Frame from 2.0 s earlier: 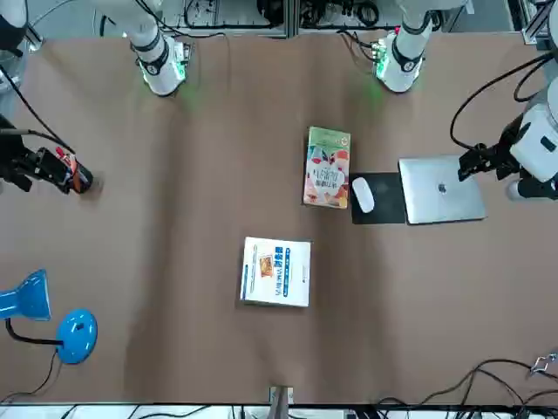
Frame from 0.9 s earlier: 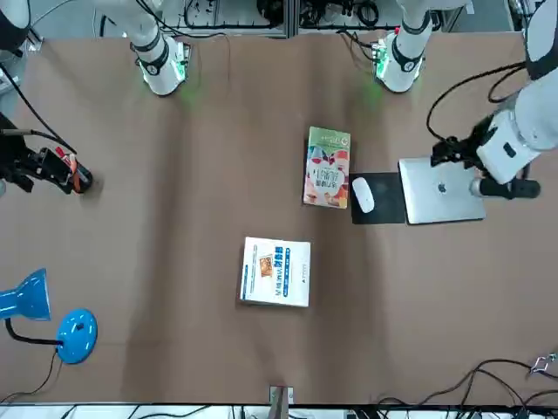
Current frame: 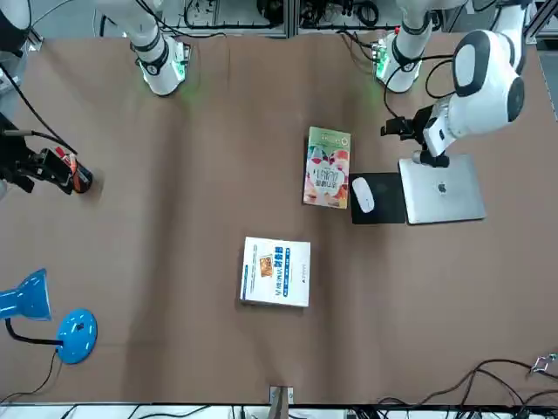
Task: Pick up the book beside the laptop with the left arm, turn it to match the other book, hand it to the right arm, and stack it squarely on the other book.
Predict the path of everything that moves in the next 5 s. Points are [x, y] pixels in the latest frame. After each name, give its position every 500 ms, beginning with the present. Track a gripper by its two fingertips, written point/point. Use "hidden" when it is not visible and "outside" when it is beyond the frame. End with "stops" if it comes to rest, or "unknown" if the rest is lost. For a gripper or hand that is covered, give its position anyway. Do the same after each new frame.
colorful green and pink book: [327, 168] [327, 168] [327, 168] [327, 168] [327, 168] [327, 168] [326, 169] [324, 176] [323, 187] [331, 191] [335, 215]
right gripper: [381, 135]/[385, 123] [369, 141]/[374, 131] [356, 145]/[360, 136] [350, 146]/[353, 137] [345, 144]/[347, 137] [341, 142]/[342, 136] [338, 141]/[339, 137] [338, 147]/[339, 143] [342, 156]/[343, 151] [350, 156]/[351, 152] [358, 177]/[359, 173]

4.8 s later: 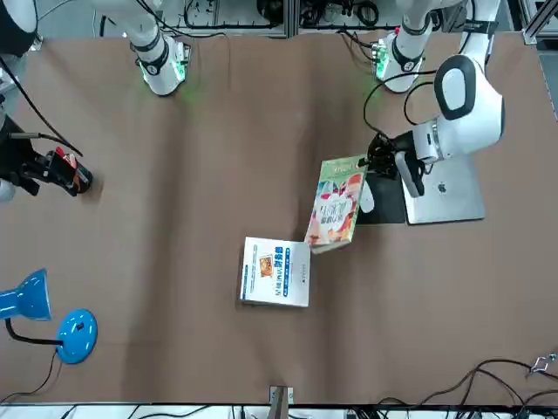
colorful green and pink book: [337, 203] [333, 234] [327, 253] [307, 249] [289, 246] [284, 255] [281, 256] [279, 258] [279, 260] [278, 264] [280, 269]
left gripper: [74, 195]/[79, 181] [75, 195]/[80, 181] [76, 195]/[80, 181] [63, 198]/[67, 186] [48, 201]/[52, 191] [41, 204]/[45, 194] [39, 206]/[43, 196] [38, 208]/[43, 199] [38, 211]/[43, 202] stops
right gripper: [358, 165]/[359, 161] [358, 196]/[359, 192] [355, 230]/[357, 226] [335, 236]/[337, 232] [317, 241]/[319, 237] [314, 249]/[315, 245] [311, 251]/[312, 247] [310, 253]/[310, 248] [308, 254]/[309, 250] [308, 254]/[309, 250] [308, 260]/[309, 247]

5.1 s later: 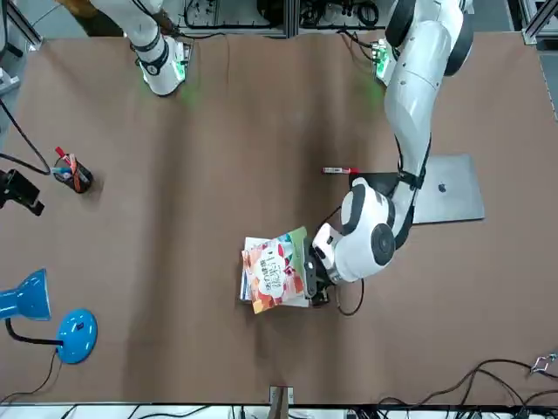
left gripper: [38, 215]/[44, 206] [85, 224]/[86, 205] [149, 247]/[154, 225] [207, 266]/[214, 244] [241, 279]/[249, 258] [254, 285]/[262, 266] [260, 288]/[268, 269] [261, 287]/[267, 272] [260, 286]/[264, 276] [257, 284]/[262, 276] [255, 282]/[260, 275]
right gripper: [309, 261]/[310, 246] [329, 262]/[331, 240] [368, 229]/[371, 208] [414, 205]/[416, 185] [449, 196]/[450, 174] [452, 187]/[452, 166] stops

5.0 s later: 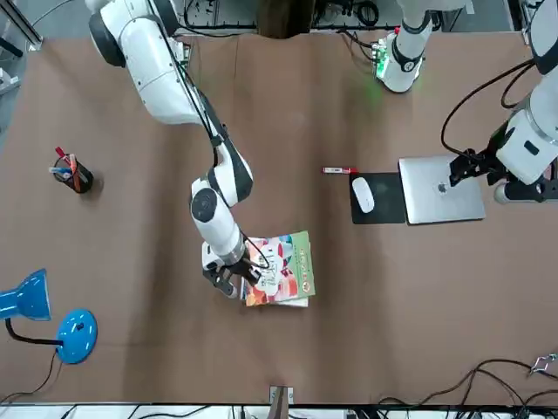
left gripper: [255, 282]/[260, 275] [253, 278]/[257, 272] [252, 278]/[257, 272] [252, 278]/[256, 271] [252, 278]/[256, 271] [251, 277]/[256, 270] [250, 277]/[256, 268] [250, 277]/[256, 266] [201, 258]/[205, 243] [140, 234]/[141, 215] [79, 209]/[78, 187]

